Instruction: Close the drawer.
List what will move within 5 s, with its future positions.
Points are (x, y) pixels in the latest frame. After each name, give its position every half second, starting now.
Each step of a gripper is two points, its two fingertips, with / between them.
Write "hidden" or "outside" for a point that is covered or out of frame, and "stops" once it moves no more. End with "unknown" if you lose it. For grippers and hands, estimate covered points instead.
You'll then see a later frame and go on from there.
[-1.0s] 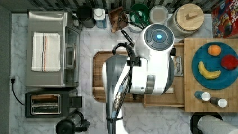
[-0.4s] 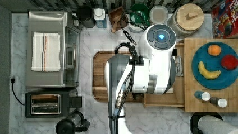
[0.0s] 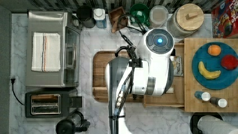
wooden drawer with black handle: (164, 75) (164, 75) (164, 75) (164, 75) (164, 75) (164, 75) (168, 75) (174, 75) (186, 75) (201, 75) (203, 75)
bag of potato chips: (167, 66) (167, 66) (167, 66) (167, 66) (167, 66) (167, 66) (170, 66) (176, 66) (181, 66) hidden hidden
cream-colored wrapped stick: (163, 90) (163, 90) (163, 90) (163, 90) (163, 90) (163, 90) (166, 90) (172, 90) (177, 90) hidden hidden
gripper: (143, 66)/(136, 60) (143, 65)/(125, 60) (128, 65)/(116, 64) (119, 66)/(116, 66) (124, 72)/(121, 72) (130, 81)/(127, 81) (138, 77)/(135, 78) (144, 77)/(141, 77) (155, 72)/(153, 73) (173, 70)/(170, 71) (174, 70)/(171, 70)

